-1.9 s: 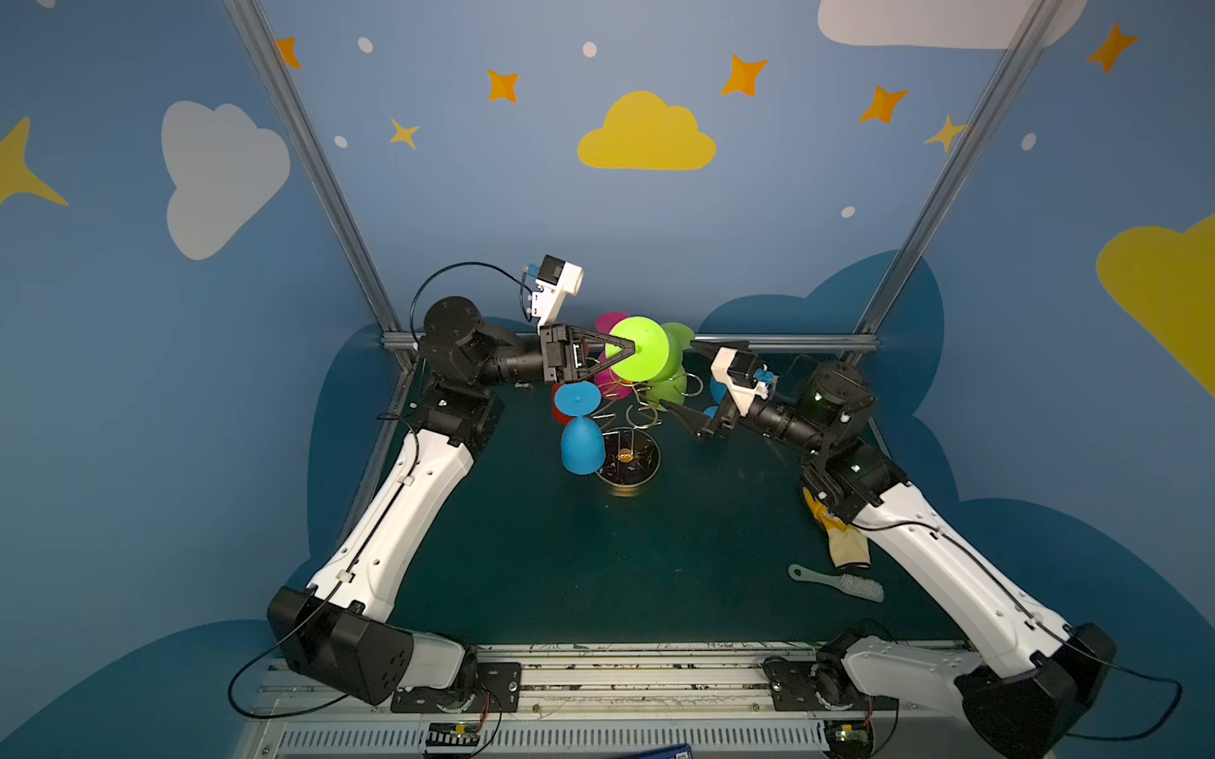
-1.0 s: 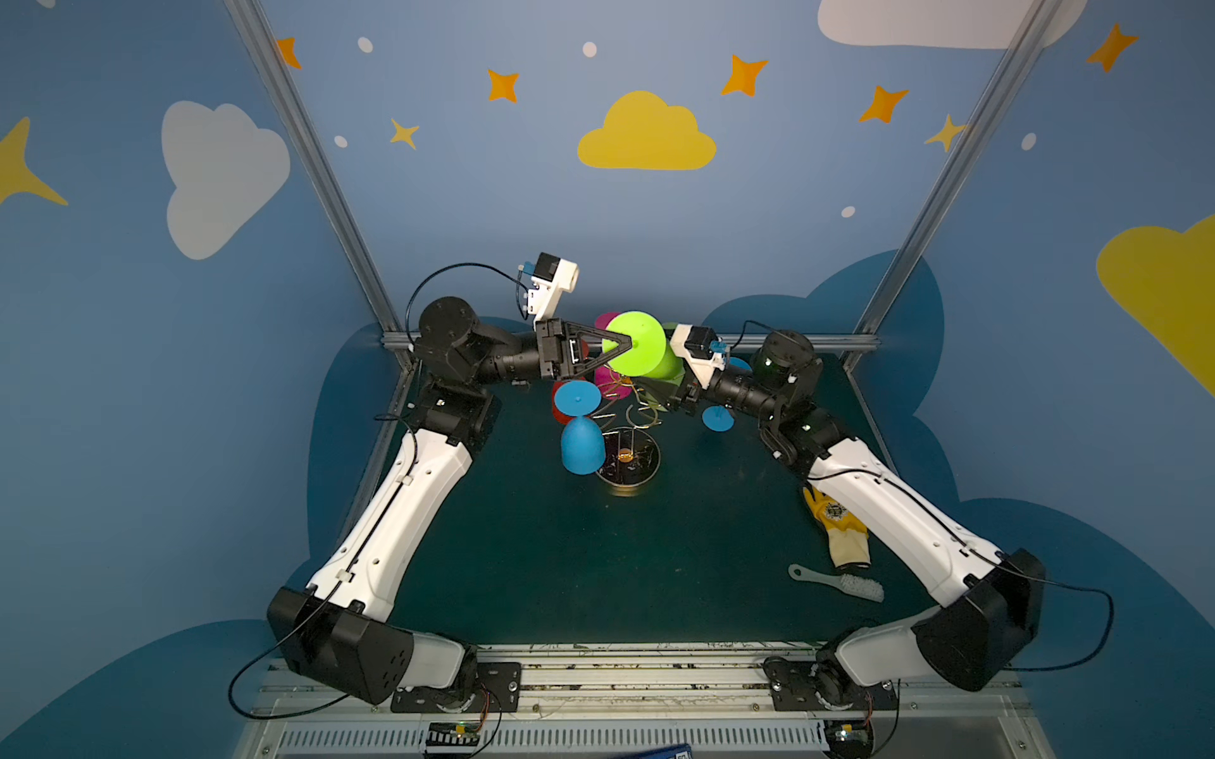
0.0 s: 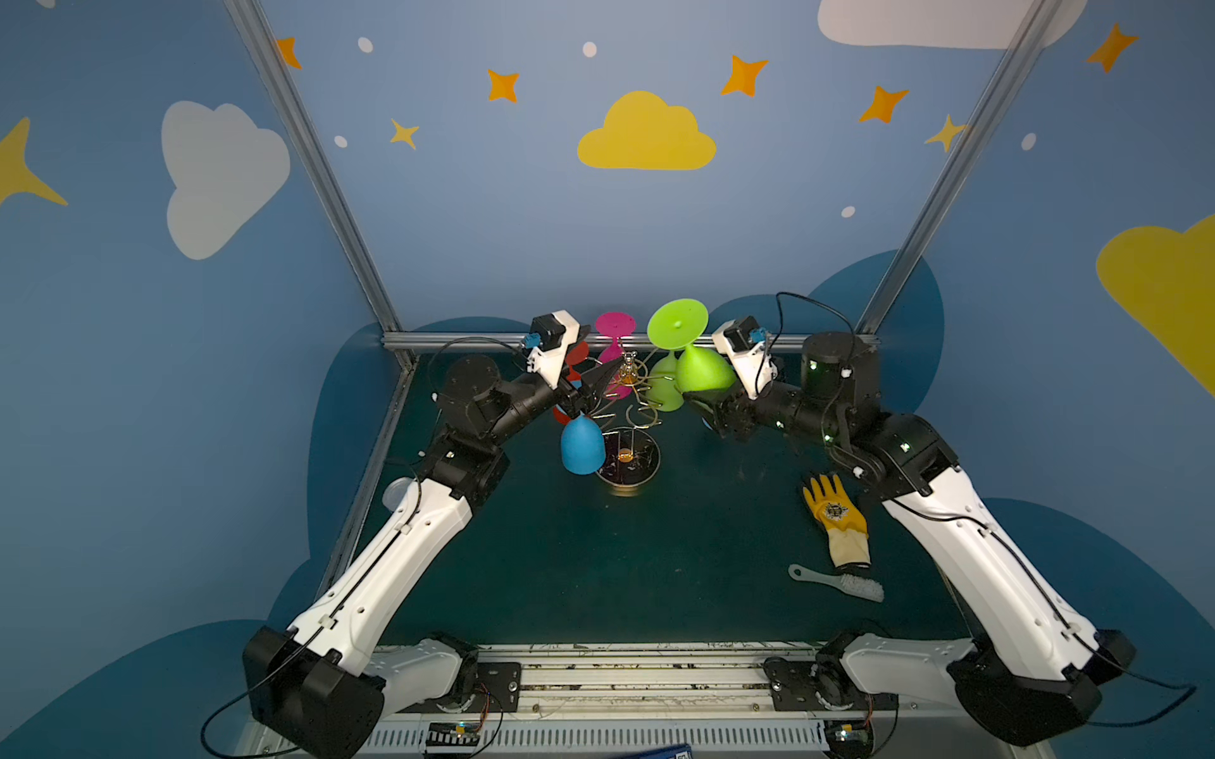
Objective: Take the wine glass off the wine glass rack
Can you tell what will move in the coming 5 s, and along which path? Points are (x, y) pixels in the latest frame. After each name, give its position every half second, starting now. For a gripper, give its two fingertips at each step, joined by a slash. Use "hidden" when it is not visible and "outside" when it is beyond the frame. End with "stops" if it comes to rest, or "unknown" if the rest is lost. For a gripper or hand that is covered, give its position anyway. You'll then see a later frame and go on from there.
green plastic wine glass: (697, 361) (683, 374) (668, 378) (668, 378) (662, 374) (656, 369) (651, 366) (674, 365) (765, 373) (777, 406) (787, 428)
left gripper: (615, 357)/(623, 364) (613, 326)/(636, 362) (625, 334)/(644, 359) (628, 338)/(636, 345) (616, 343)/(622, 350) (603, 349)/(609, 355) (593, 354)/(599, 360) (587, 359)/(595, 367) (544, 361)/(553, 373) (514, 370)/(520, 381) (488, 378)/(492, 387)
right gripper: (710, 361)/(685, 398) (701, 370)/(674, 408) (687, 378)/(663, 416) (687, 376)/(661, 412) (691, 373)/(676, 400) (695, 370)/(690, 389) (699, 366)/(702, 378) (722, 361)/(720, 372) (808, 374)/(806, 385) (804, 396)/(803, 410) (802, 409)/(802, 426)

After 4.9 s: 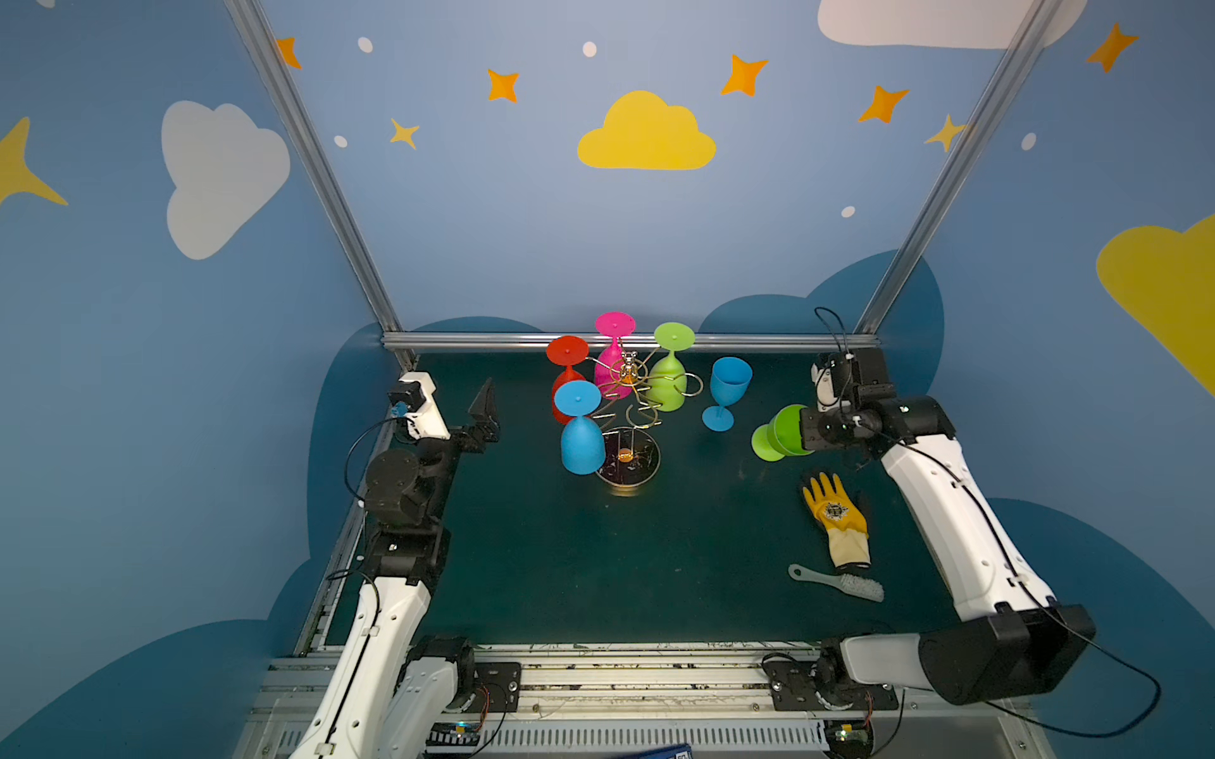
green plastic wine glass: (786, 433) (792, 410) (782, 389) stops
left gripper: (490, 378)/(494, 387) (482, 378)/(486, 387) (482, 379)/(486, 389) (480, 379)/(484, 389) (478, 378)/(482, 387) (478, 379)/(484, 389) (505, 385)/(511, 398) (540, 397)/(546, 409) (567, 398)/(570, 409) stops
right gripper: (801, 414)/(801, 431) (807, 391)/(807, 406) (795, 372)/(795, 385) (786, 368)/(786, 381) (786, 362)/(786, 376) (799, 343)/(795, 357) (788, 379)/(786, 389) (770, 396)/(764, 408) (763, 402)/(756, 416) stops

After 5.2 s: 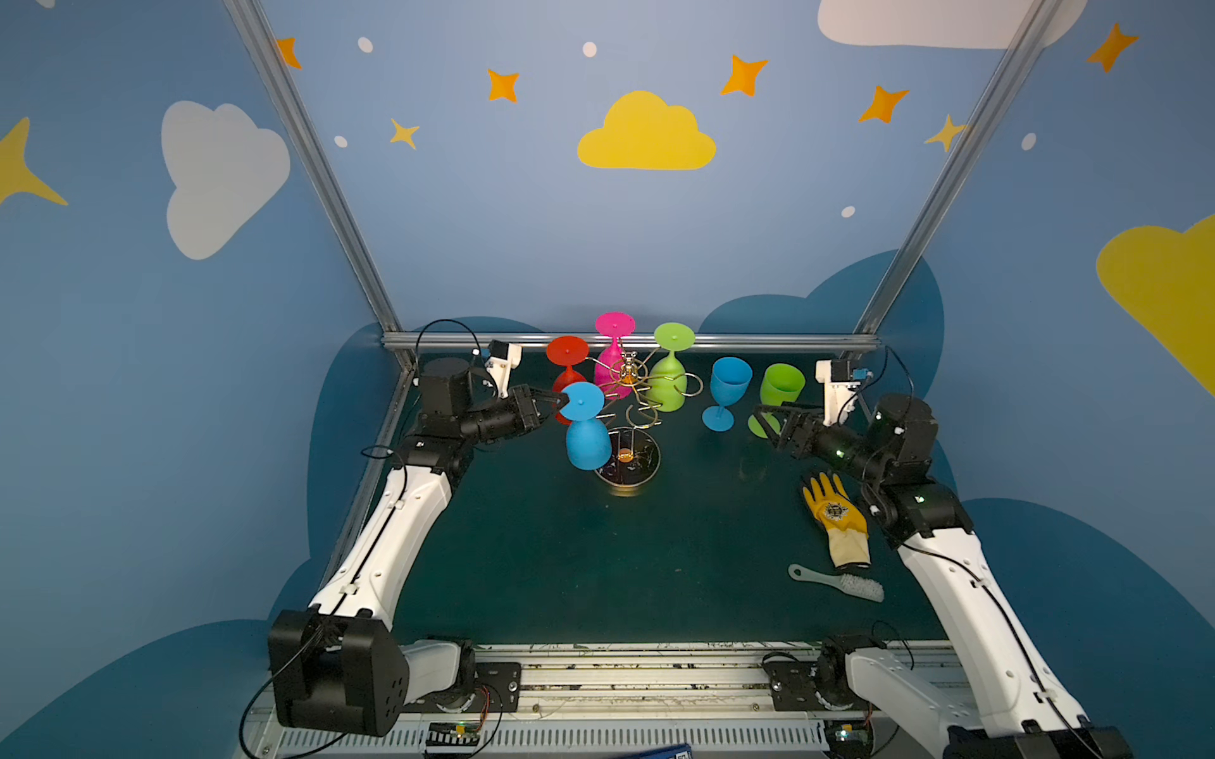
blue plastic wine glass: (587, 429) (568, 419) (570, 408) (574, 406) (577, 405) (577, 399) (570, 396) (557, 395) (515, 387) (497, 373) (543, 357)
left gripper: (568, 397)/(568, 404) (562, 391)/(562, 398) (558, 379)/(558, 387) (563, 376)/(563, 384) (572, 373)/(572, 381) (574, 367)/(574, 374) (565, 364)/(565, 372) (548, 364)/(548, 372) (501, 360)/(501, 367) (477, 347)/(477, 354) (517, 326)/(517, 334)
right gripper: (763, 406)/(756, 417) (763, 408)/(756, 419) (763, 408)/(756, 419) (763, 408)/(756, 419) (763, 408)/(756, 419) (763, 408)/(756, 419) (764, 409)/(756, 419) (765, 411)/(756, 419) (765, 411)/(756, 419) (756, 402)/(744, 418) (732, 382)/(715, 413)

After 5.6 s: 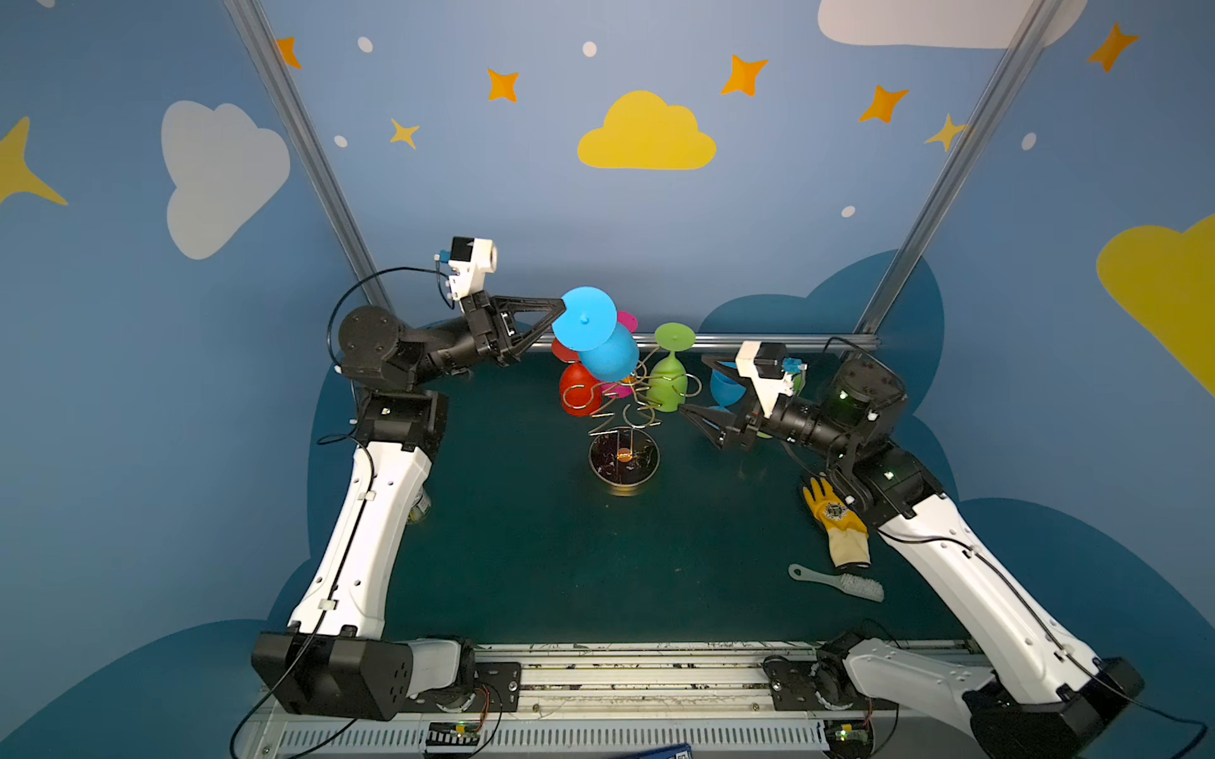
blue plastic wine glass: (598, 338) (622, 349) (634, 353) (638, 353) (664, 359) (702, 378) (682, 390) (672, 401) (667, 406) (661, 398) (652, 386)
left gripper: (564, 302)/(564, 309) (591, 313)/(591, 320) (605, 317)/(605, 325) (609, 318)/(609, 326) (611, 315)/(612, 336) (617, 344)/(619, 356) (622, 355)/(637, 374) (622, 341)/(643, 369) (631, 351)/(642, 367) (623, 355)/(629, 363) (602, 353)/(607, 361)
right gripper: (704, 359)/(680, 408) (674, 345)/(651, 400) (663, 345)/(638, 396) (663, 353)/(634, 395) (680, 359)/(646, 395) (716, 379)/(684, 413) (701, 397)/(667, 423) (694, 405)/(655, 429) (688, 409)/(649, 435) (690, 404)/(660, 425) (694, 393)/(680, 408)

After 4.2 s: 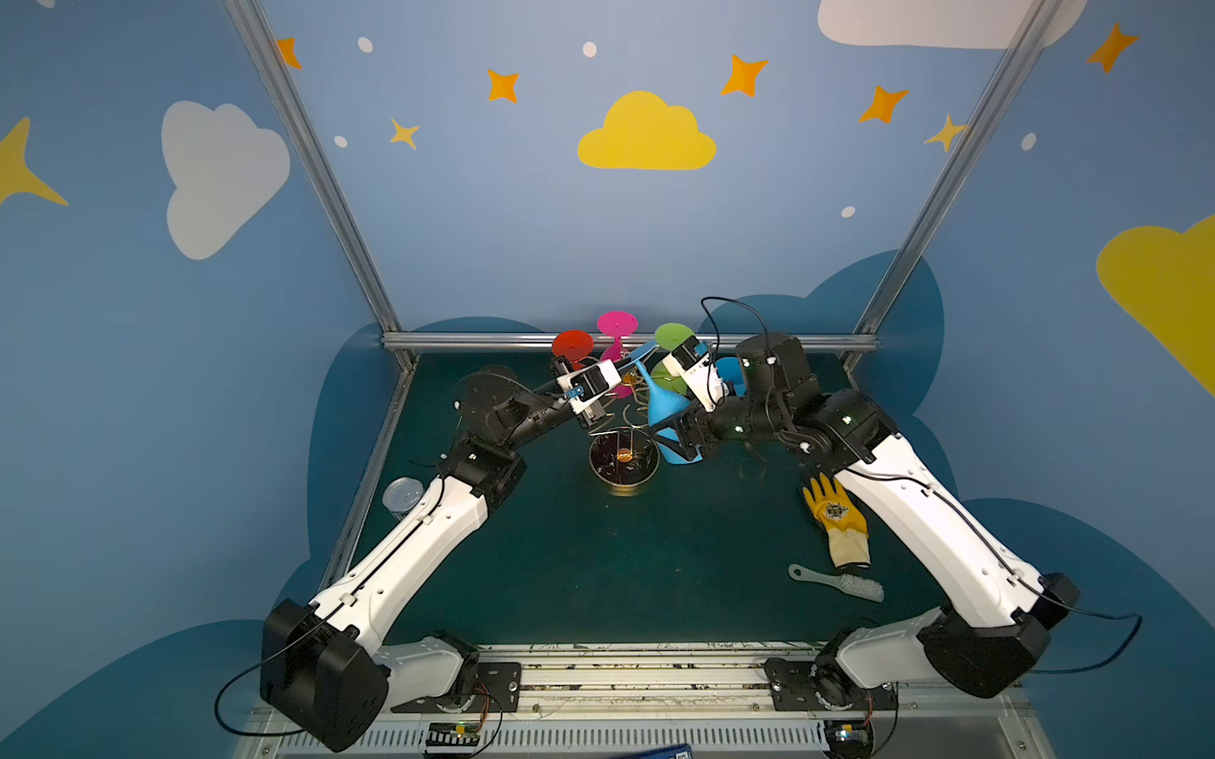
blue plastic wine glass: (666, 406) (658, 393) (649, 381) (645, 374) (645, 370) (738, 405) (790, 463) (825, 461) (835, 427) (824, 406) (821, 408)
left gripper: (636, 357)/(642, 364) (615, 354)/(620, 362) (593, 352)/(599, 360) (585, 355)/(594, 362) (585, 361)/(600, 368) (529, 365)/(538, 375) (492, 367)/(497, 377) stops
right gripper: (687, 410)/(647, 435) (691, 400)/(668, 418) (695, 389)/(688, 401) (695, 379)/(693, 389) (691, 368)/(687, 379) (779, 406)/(776, 416) (818, 451)/(817, 464) (836, 441)/(836, 456) (843, 408)/(841, 422) (833, 385)/(832, 398) (829, 382)/(832, 397)

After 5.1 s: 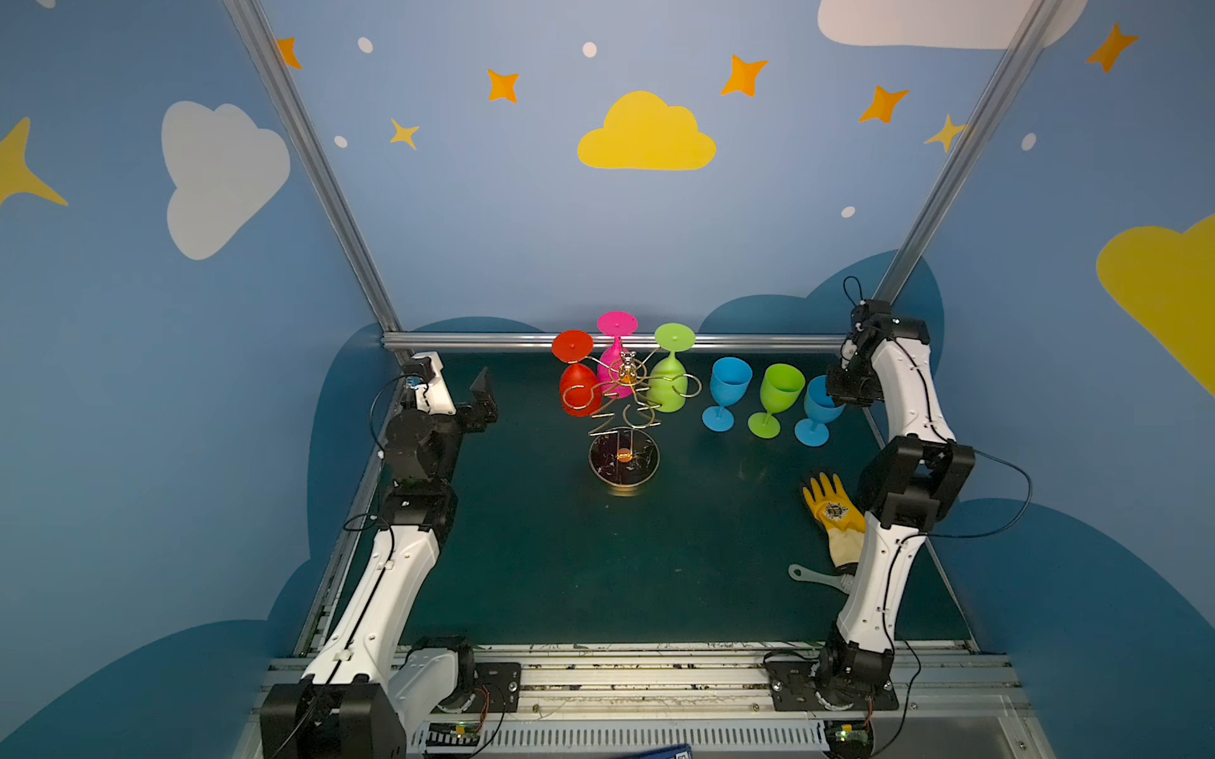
left gripper: (484, 368)/(488, 378) (484, 368)/(488, 378) (488, 368)/(494, 379) (507, 342)/(507, 355) (543, 330)/(541, 345) (554, 337)/(553, 348) stops
right gripper: (828, 381)/(832, 397) (839, 376)/(837, 395) (845, 376)/(837, 393) (797, 412)/(790, 423) (756, 417)/(759, 436) stops

